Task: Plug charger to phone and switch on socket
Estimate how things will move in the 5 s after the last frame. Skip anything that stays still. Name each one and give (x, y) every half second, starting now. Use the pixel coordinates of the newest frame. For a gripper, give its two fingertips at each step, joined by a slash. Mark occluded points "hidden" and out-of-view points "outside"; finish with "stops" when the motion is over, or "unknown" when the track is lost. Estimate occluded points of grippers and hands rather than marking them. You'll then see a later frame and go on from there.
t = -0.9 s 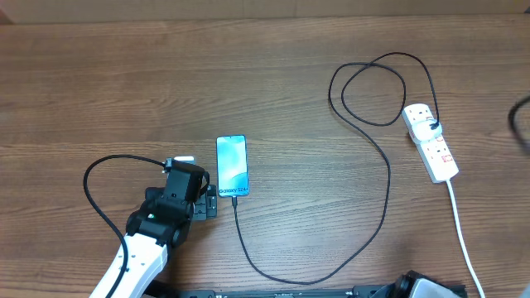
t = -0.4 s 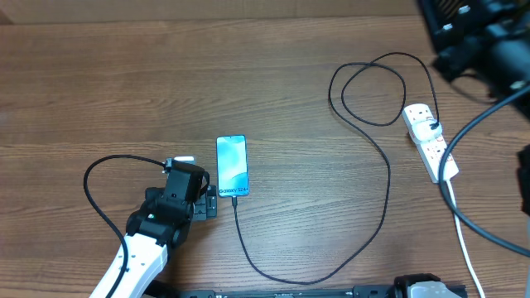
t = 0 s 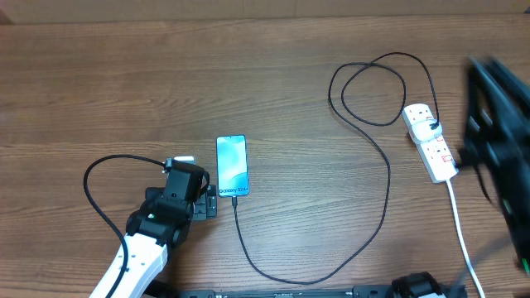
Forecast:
robot's right gripper: (463, 63)/(473, 60) (499, 156)/(509, 154) outside outside (441, 190)/(509, 178) (398, 158)/(438, 157) (396, 160)/(433, 165) (394, 162)/(430, 169) (397, 162)/(433, 169) (398, 163)/(439, 169) (397, 163)/(440, 169)

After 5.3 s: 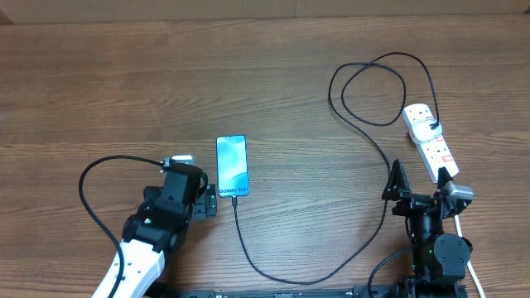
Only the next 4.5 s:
robot's left gripper: (163, 193)/(205, 190) (145, 181)/(189, 173) (109, 204)/(154, 187) (122, 173)/(164, 165) (139, 175)/(185, 175) stops

